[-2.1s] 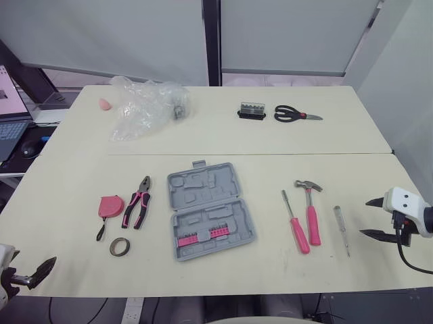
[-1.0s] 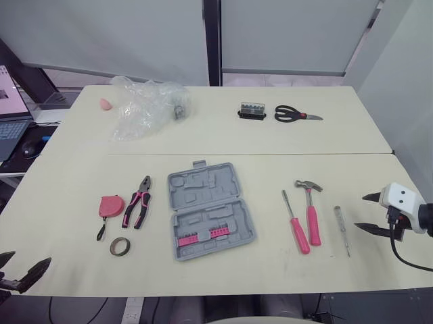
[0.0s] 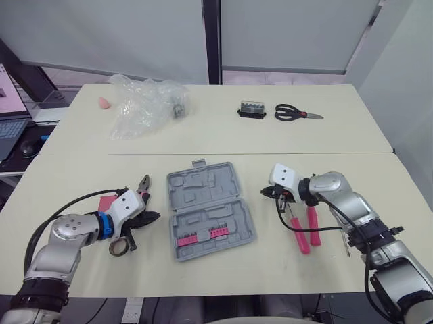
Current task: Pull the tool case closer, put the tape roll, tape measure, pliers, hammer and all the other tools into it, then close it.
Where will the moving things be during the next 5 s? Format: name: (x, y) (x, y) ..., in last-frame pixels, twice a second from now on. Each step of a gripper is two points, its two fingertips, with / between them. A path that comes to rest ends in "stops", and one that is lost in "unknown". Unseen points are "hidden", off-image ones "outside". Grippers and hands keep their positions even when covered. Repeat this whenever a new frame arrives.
grey tool case: (210, 211) (210, 211) (210, 210) (216, 228) (219, 245) (220, 255) stops
left gripper: (159, 213)/(160, 215) (168, 213)/(170, 215) (177, 209)/(178, 210) (183, 223)/(183, 225) (184, 239)/(185, 241) (185, 249)/(185, 250) (184, 249)/(184, 251) (183, 250)/(183, 252) (183, 249)/(183, 251) (164, 240)/(166, 243) (89, 214)/(99, 221)
right gripper: (260, 191)/(260, 193) (244, 195)/(244, 196) (238, 196)/(238, 198) (248, 221)/(248, 222) (253, 237)/(253, 238) (255, 247)/(255, 248) (254, 249)/(254, 250) (253, 250)/(253, 251) (256, 248)/(256, 250) (277, 238)/(276, 241) (332, 213)/(329, 222)

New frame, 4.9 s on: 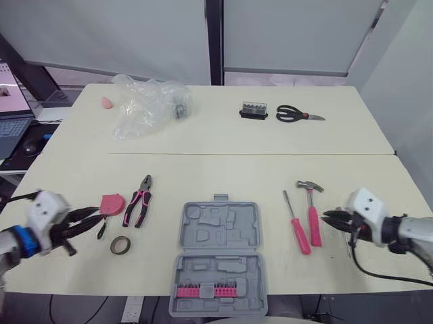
black tape roll: (120, 246) (120, 246) (120, 246) (120, 246) (120, 246) (120, 246) (119, 250) (155, 223) (192, 203) (193, 211) (193, 212)
left gripper: (99, 209)/(106, 215) (49, 234)/(74, 246) (49, 249)/(76, 264) (97, 234)/(112, 257) (118, 250)/(120, 273) (122, 242)/(125, 263) (124, 250)/(126, 258) (160, 225)/(161, 228) (197, 204)/(198, 207) (198, 212)/(200, 216) (197, 210)/(200, 216)
right gripper: (323, 213)/(321, 218) (367, 213)/(361, 239) (317, 194)/(317, 228) (254, 191)/(261, 229) (243, 195)/(248, 234) (244, 199)/(248, 238) (245, 199)/(249, 238) (249, 198)/(249, 234) (252, 195)/(247, 228) (252, 194)/(246, 226) (252, 193)/(246, 225)

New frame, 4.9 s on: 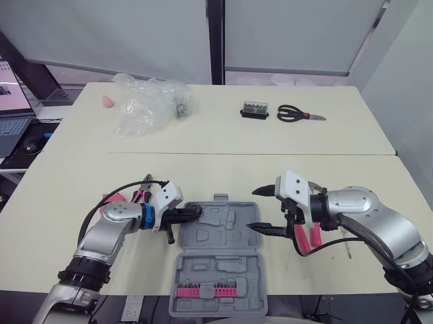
left gripper: (198, 211)/(200, 215) (194, 205)/(200, 217) (190, 206)/(192, 214) (194, 207)/(195, 215) (197, 208)/(198, 216) (200, 209)/(201, 217) (142, 223)/(152, 232) (83, 238)/(103, 247) (37, 249)/(65, 258) (43, 246)/(72, 255) (48, 245)/(78, 251)
right gripper: (252, 193)/(246, 225) (253, 194)/(247, 225) (253, 193)/(247, 225) (253, 193)/(247, 225) (254, 193)/(248, 225) (254, 194)/(248, 225) (299, 202)/(292, 233) (344, 210)/(335, 240) (377, 215)/(368, 245) (367, 206)/(359, 236) (310, 183)/(307, 217)

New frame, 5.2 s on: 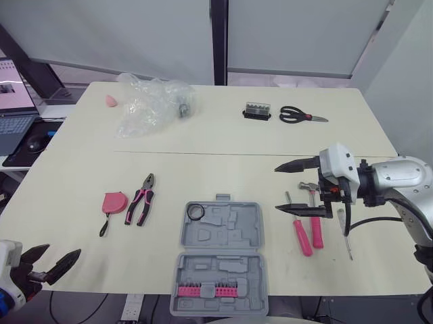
pink tape measure: (112, 205) (112, 205) (112, 205) (112, 205) (111, 217) (114, 245) (126, 264) (127, 272) (130, 268) stops
left gripper: (50, 245)/(81, 249) (80, 215)/(106, 215) (96, 215)/(116, 215) (103, 217)/(114, 216) (108, 230)/(110, 231) (120, 258)/(123, 259) (125, 278)/(127, 280) (114, 288)/(116, 290) (119, 283)/(121, 285) (122, 273)/(122, 284) (123, 262)/(122, 286)
right gripper: (275, 170)/(275, 207) (260, 174)/(262, 211) (258, 175)/(260, 211) (258, 175)/(259, 211) (258, 177)/(259, 213) (256, 182)/(258, 219) (254, 189)/(259, 228) (251, 194)/(258, 234) (249, 193)/(256, 234) (245, 197)/(253, 240) (241, 203)/(250, 247)

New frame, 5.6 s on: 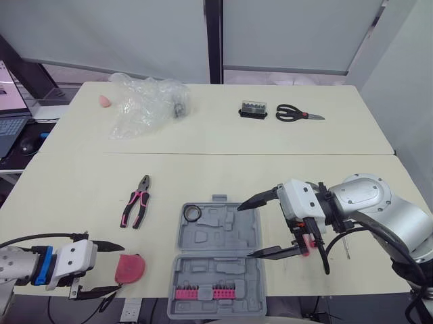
pink tape measure: (130, 269) (130, 269) (131, 269) (129, 271) (159, 253) (192, 234) (200, 232) (203, 229) (224, 230) (276, 245) (295, 259)
left gripper: (125, 249)/(122, 287) (133, 252)/(129, 290) (138, 254)/(132, 290) (135, 256)/(131, 287) (164, 237)/(162, 268) (197, 218)/(195, 250) (204, 217)/(203, 248) (207, 214)/(207, 245) (200, 210)/(200, 246) (201, 220)/(201, 264) (206, 235)/(207, 283)
right gripper: (237, 209)/(247, 255) (239, 211)/(249, 257) (239, 214)/(250, 260) (239, 213)/(250, 259) (235, 222)/(234, 251) (226, 230)/(214, 242) (205, 231)/(197, 235) (203, 230)/(200, 232) (224, 230)/(221, 232) (278, 245)/(275, 246) (296, 259)/(294, 260)

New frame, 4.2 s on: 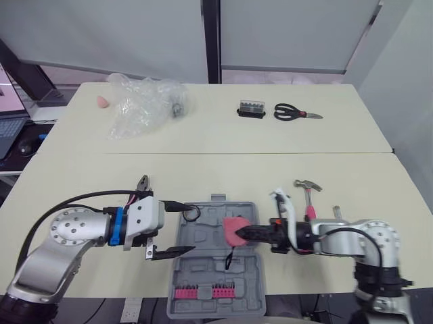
pink tape measure: (237, 231) (302, 254) (290, 262) (287, 266) (291, 267) (292, 268) (292, 268) (294, 264) (279, 238) (257, 221) (247, 219)
left gripper: (195, 208)/(196, 247) (205, 228)/(205, 275) (207, 239)/(208, 289) (208, 242)/(208, 292) (209, 242)/(209, 291) (213, 242)/(213, 291) (216, 241)/(216, 289) (215, 238)/(215, 287) (196, 224)/(201, 265) (186, 207)/(195, 244) (189, 205)/(198, 241)
right gripper: (237, 232)/(235, 233) (304, 254)/(302, 255) (291, 262)/(288, 263) (288, 269)/(284, 270) (298, 254)/(296, 278) (297, 247)/(298, 285) (290, 250)/(291, 286) (290, 249)/(289, 280) (274, 223)/(275, 253) (253, 207)/(255, 235) (244, 206)/(246, 231)

